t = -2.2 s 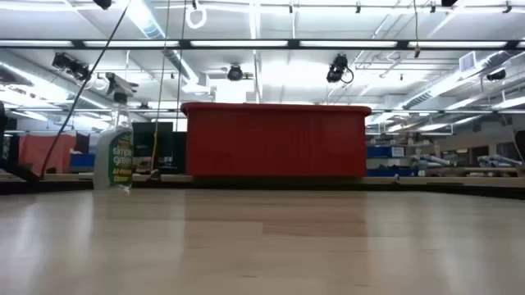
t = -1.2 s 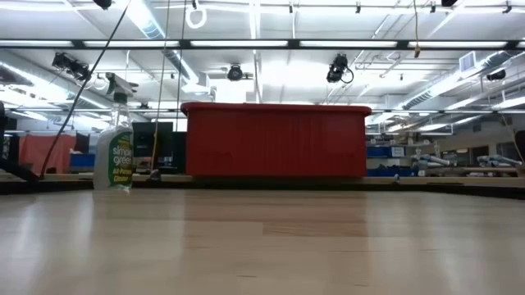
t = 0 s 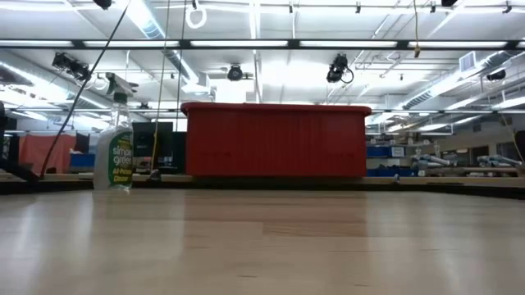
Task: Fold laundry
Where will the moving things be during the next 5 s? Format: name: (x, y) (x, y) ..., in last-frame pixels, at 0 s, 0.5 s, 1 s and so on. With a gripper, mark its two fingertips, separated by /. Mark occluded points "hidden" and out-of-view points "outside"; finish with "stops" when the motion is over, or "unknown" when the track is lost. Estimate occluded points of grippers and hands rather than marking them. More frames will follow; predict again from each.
robot's left gripper: outside outside outside outside outside outside (151, 32)/(150, 30) (154, 70)/(153, 68) (158, 40)/(157, 38) outside outside
robot's right gripper: outside outside outside outside outside outside (414, 25)/(412, 31) (409, 47)/(407, 52) (416, 22)/(414, 27) outside outside

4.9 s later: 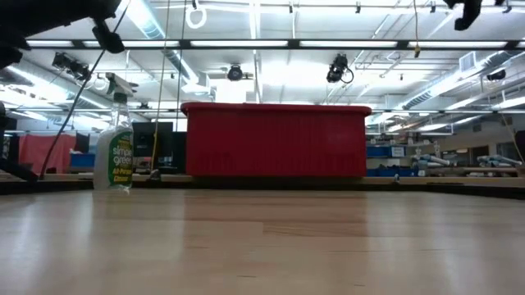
red plastic bin: (276, 142) (276, 142) (276, 142) (276, 142) (276, 142) (276, 142) (276, 142) (275, 142) (272, 141) (270, 139) (265, 138)
robot's left gripper: outside outside (194, 29)/(194, 27) (204, 10)/(204, 8) (224, 41)/(224, 39) (236, 77)/(241, 75) (239, 97)/(244, 101) (229, 105)/(232, 111) (223, 111)/(224, 115) (221, 104)/(221, 107) (209, 103)/(209, 106)
robot's right gripper: outside outside (345, 16)/(347, 20) outside (312, 29)/(313, 32) (320, 58)/(323, 63) (321, 58)/(325, 63) (321, 58)/(324, 63) (320, 52)/(323, 58) (327, 41)/(330, 47) (295, 53)/(299, 56)

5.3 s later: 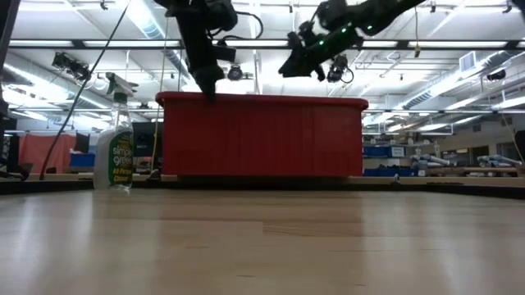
white towel: hidden hidden hidden hidden hidden hidden (285, 79) (299, 68) (306, 62) (280, 59) (255, 52)
robot's left gripper: (209, 97)/(212, 102) (207, 60)/(217, 56) (207, 48)/(216, 42) (207, 48)/(216, 42) (210, 44)/(220, 39) (216, 36)/(226, 30) (244, 7)/outside (261, 31)/(274, 25) (266, 63)/(273, 67) outside outside
robot's right gripper: (277, 71)/(281, 75) (267, 101)/(276, 108) (275, 124)/(284, 130) (276, 127)/(283, 132) (283, 132)/(283, 132) (279, 34)/(279, 34) outside outside outside outside outside

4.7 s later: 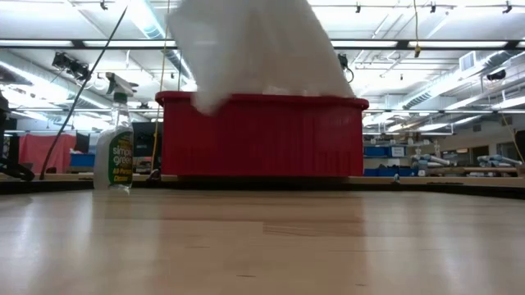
white towel: (259, 57) (246, 50) (211, 51) (228, 70) (249, 112) (252, 172) (242, 178) (243, 181) stops
robot's left gripper: outside outside outside outside outside (254, 11)/(255, 9) (259, 26)/(262, 17) outside outside outside (219, 96)/(209, 80)
robot's right gripper: outside outside/(309, 7) (321, 37)/(324, 46) (301, 107)/(305, 108) (307, 104)/(312, 105) (320, 35)/(324, 42) (333, 26)/(338, 35) (302, 11)/(309, 24) outside/(291, 1) outside outside

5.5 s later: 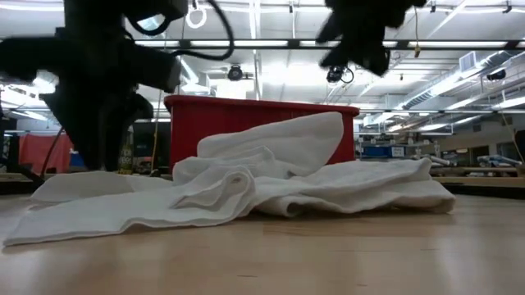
white towel: (244, 185) (250, 186) (276, 187) (294, 190) (294, 190) (294, 190) (281, 183) (273, 181) (276, 189) stops
robot's left gripper: (107, 171)/(91, 171) (122, 182)/(105, 189) (102, 194)/(85, 202) (171, 98)/(164, 91) (206, 131)/(198, 137) (224, 174)/(209, 184) (228, 137)/(227, 137) (180, 96)/(182, 96) (204, 75)/(195, 57) (280, 135)/(270, 131) (266, 198)/(247, 215)
robot's right gripper: (318, 45)/(321, 68) (373, 137)/(376, 150) (519, 190)/(502, 192) (492, 106)/(484, 116) (410, 85)/(415, 97) (390, 72)/(399, 87) (392, 61)/(400, 79) (421, 56)/(424, 77) (449, 62)/(452, 81) (434, 47)/(435, 67) (422, 37)/(425, 58)

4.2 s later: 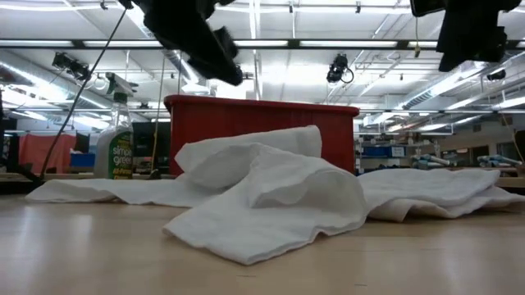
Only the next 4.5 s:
white towel: (276, 190) (276, 190) (276, 188) (299, 157) (310, 139) (300, 137) (289, 138) (281, 139) (281, 137) (285, 133)
robot's left gripper: (240, 84)/(226, 69) (278, 165)/(263, 173) (263, 203)/(253, 212) (291, 64)/(291, 64) outside outside outside outside outside outside
robot's right gripper: (442, 51)/(444, 70) (429, 44)/(431, 63) (419, 38)/(422, 58) (435, 11)/(433, 38) (415, 2)/(410, 27) (386, 21)/(386, 54) (307, 4)/(321, 18) outside (313, 38)/(327, 38) (330, 31)/(331, 31)

